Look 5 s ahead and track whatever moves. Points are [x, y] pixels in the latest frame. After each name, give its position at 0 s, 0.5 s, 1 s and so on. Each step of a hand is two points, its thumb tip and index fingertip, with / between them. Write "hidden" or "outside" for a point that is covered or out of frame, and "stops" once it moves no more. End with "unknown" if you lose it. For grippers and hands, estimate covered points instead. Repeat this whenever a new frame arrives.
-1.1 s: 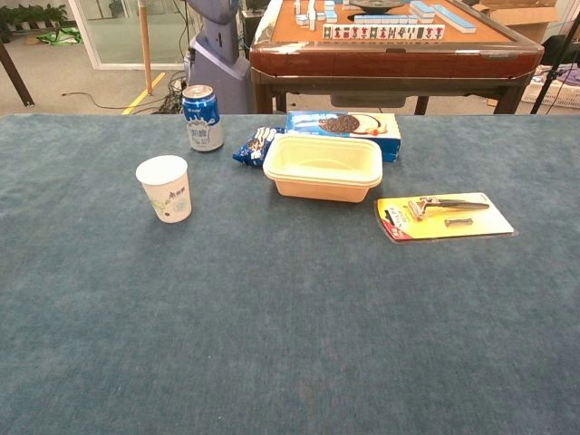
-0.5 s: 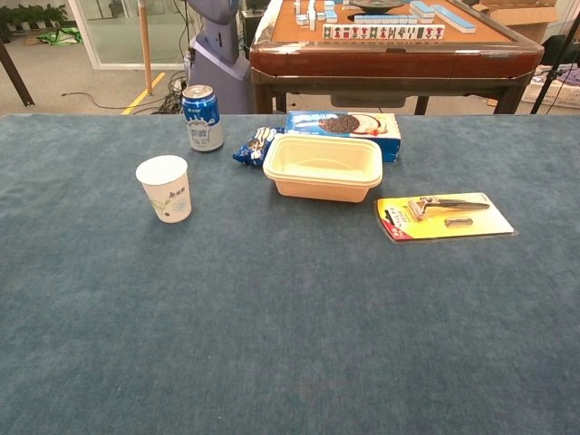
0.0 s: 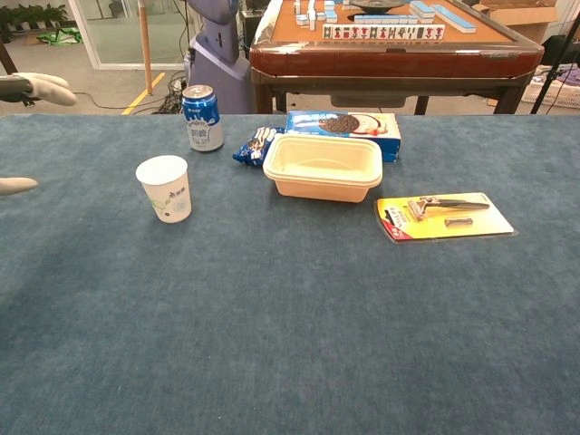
white paper cup: [166, 188] [166, 188] [166, 188] [166, 188] [167, 186] [169, 182] [195, 181] [217, 189] [202, 205] [185, 213] [177, 216]
five-fingered robot hand: [35, 183]/[75, 101] [127, 183]/[162, 122] [165, 189]/[192, 138] [161, 193]/[185, 153] [161, 191]/[181, 153] [163, 185]/[176, 150] [182, 179]/[188, 148] [202, 190]/[208, 158] [186, 209]/[199, 171] [162, 214]/[188, 170] [153, 218]/[192, 172]

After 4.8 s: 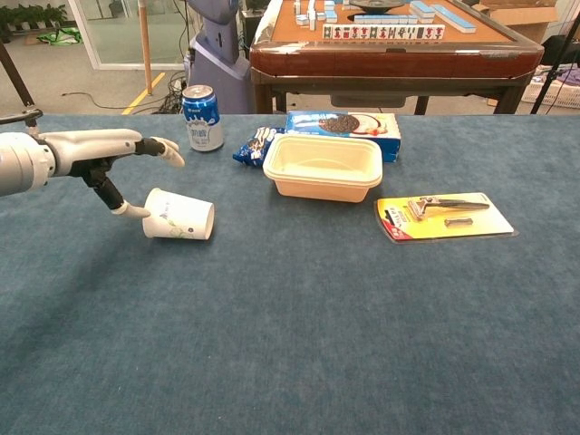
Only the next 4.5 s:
white paper cup: [177, 216] [177, 216] [177, 217] [173, 218] [183, 210] [194, 203] [190, 210] [183, 218] stops
five-fingered robot hand: [149, 214]/[182, 166] [159, 224]/[208, 182] [188, 237]/[214, 197] [179, 240]/[205, 201] [189, 227]/[210, 189] [205, 212]/[214, 171] [200, 216]/[212, 174] [180, 212]/[204, 164] [164, 192]/[191, 136] outside

